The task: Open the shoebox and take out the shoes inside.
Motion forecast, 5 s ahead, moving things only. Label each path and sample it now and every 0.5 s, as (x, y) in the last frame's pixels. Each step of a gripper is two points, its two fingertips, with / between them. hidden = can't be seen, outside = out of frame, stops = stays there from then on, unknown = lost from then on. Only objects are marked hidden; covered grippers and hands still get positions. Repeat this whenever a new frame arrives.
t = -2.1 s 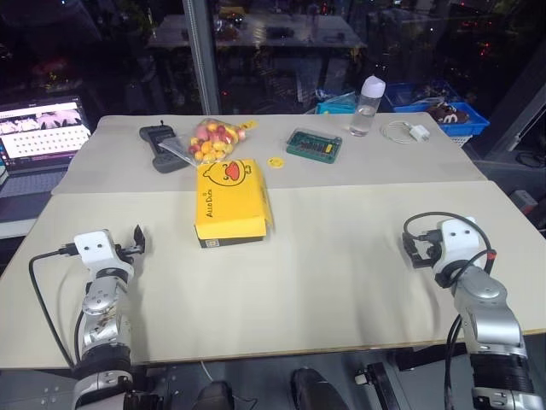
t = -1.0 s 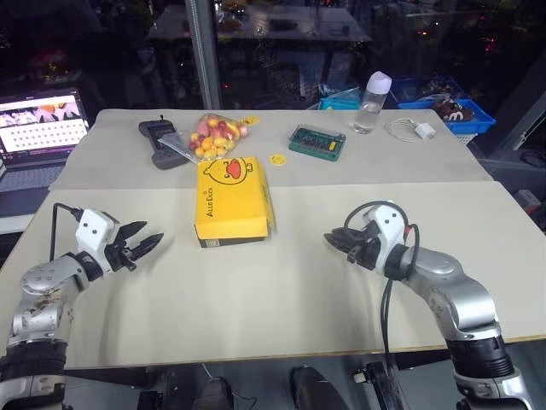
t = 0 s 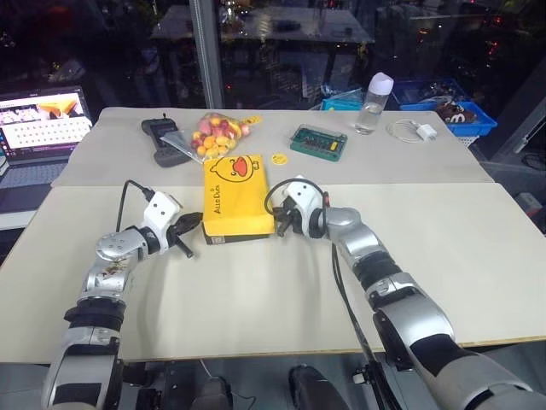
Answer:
yellow-lidded shoebox: (238, 199) (245, 217) (248, 237) (249, 237) (246, 237) (236, 235) (226, 235) (224, 237) (224, 237) (225, 237) (226, 230)
green shoe with white sole: hidden hidden hidden hidden hidden hidden (252, 237) (250, 237) (250, 237) (250, 237) (247, 226)
left gripper: (203, 213)/(205, 215) (208, 230)/(210, 232) (201, 249)/(203, 251) (178, 271)/(180, 273) (181, 288)/(183, 291) (188, 286)/(190, 289) (192, 285)/(194, 287) (201, 283)/(203, 285) (207, 285)/(209, 288) (198, 286)/(200, 289) (184, 281)/(186, 284)
right gripper: (270, 212)/(270, 208) (280, 233)/(281, 230) (287, 258)/(288, 255) (299, 253)/(300, 251) (293, 248)/(294, 245) (267, 230)/(268, 228) (246, 186)/(246, 181) (262, 234)/(255, 217) (258, 239)/(240, 216) (258, 243)/(241, 229) (252, 232)/(240, 221)

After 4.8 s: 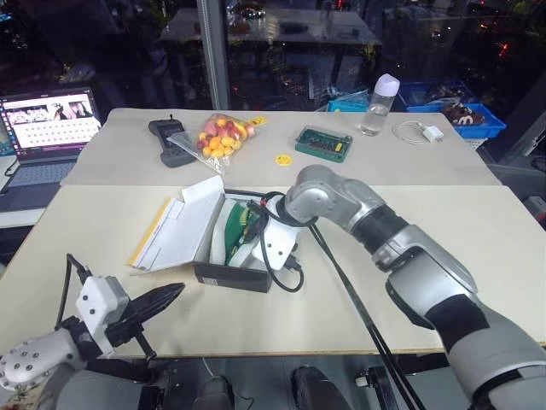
yellow-lidded shoebox: (225, 237) (227, 221) (241, 227) (249, 223) (244, 223) stops
green shoe with white sole: (250, 237) (242, 209) (243, 194) (348, 120) (363, 187) (368, 217) stops
green shoe with white sole: (229, 232) (219, 213) (236, 220) (254, 215) (249, 215) (245, 215) (247, 215) (246, 217) (250, 224) (247, 220) (253, 195)
left gripper: (183, 283)/(185, 285) (186, 279)/(189, 282) (189, 276)/(191, 278) (195, 275)/(196, 278) (198, 270)/(200, 272) (199, 269)/(200, 271) (198, 269)/(200, 271) (198, 272)/(200, 274) (198, 274)/(200, 277) (196, 277)/(198, 279) (196, 278)/(198, 281)
right gripper: (255, 243)/(241, 236) (248, 215)/(239, 199) (245, 199)/(243, 185) (340, 131)/(348, 118) (353, 200)/(360, 186) (352, 219)/(355, 201) (295, 223)/(286, 202) (257, 235)/(234, 209) (249, 242)/(227, 222) (244, 235)/(231, 219) (245, 198)/(232, 184)

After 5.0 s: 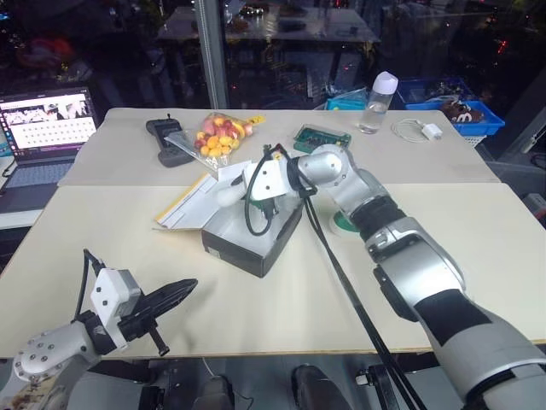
yellow-lidded shoebox: (241, 220) (245, 220) (248, 219) (251, 218) (245, 218) (230, 220) (236, 220) (248, 220) stops
green shoe with white sole: (370, 219) (371, 219) (375, 221) (379, 222) (371, 220) (356, 217) (364, 219) (377, 223) stops
green shoe with white sole: (253, 195) (264, 149) (341, 135) (399, 184) (408, 243) (381, 255) (384, 255) (399, 260) (404, 255) (401, 246) (395, 238)
left gripper: (196, 278)/(198, 281) (197, 278)/(199, 280) (200, 278)/(202, 280) (204, 277)/(206, 279) (209, 271)/(211, 273) (214, 269)/(216, 271) (212, 272)/(214, 275) (211, 275)/(212, 277) (211, 274)/(212, 277) (212, 271)/(214, 273) (209, 264)/(211, 266)
right gripper: (245, 198)/(232, 184) (259, 146)/(258, 125) (350, 128)/(347, 116) (420, 182)/(416, 170) (428, 247)/(429, 238) (394, 257)/(395, 249) (379, 253)/(382, 247) (388, 257)/(392, 252) (396, 238)/(398, 233) (415, 219)/(418, 215) (426, 196)/(428, 193)

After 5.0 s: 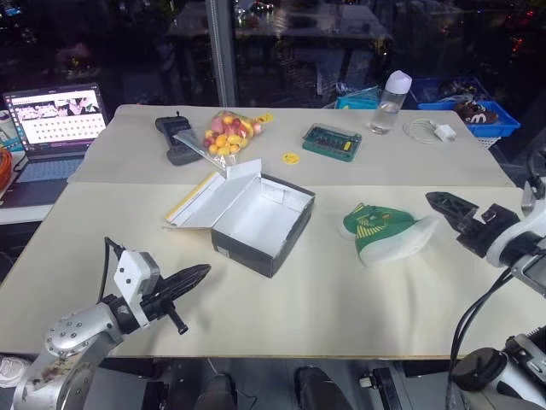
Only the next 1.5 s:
left gripper: (209, 264)/(211, 266) (177, 253)/(179, 256) (144, 243)/(147, 245) (131, 237)/(134, 239)
right gripper: (426, 196)/(428, 193) (410, 206)/(413, 203) (394, 216)/(397, 214) (387, 221)/(391, 219)

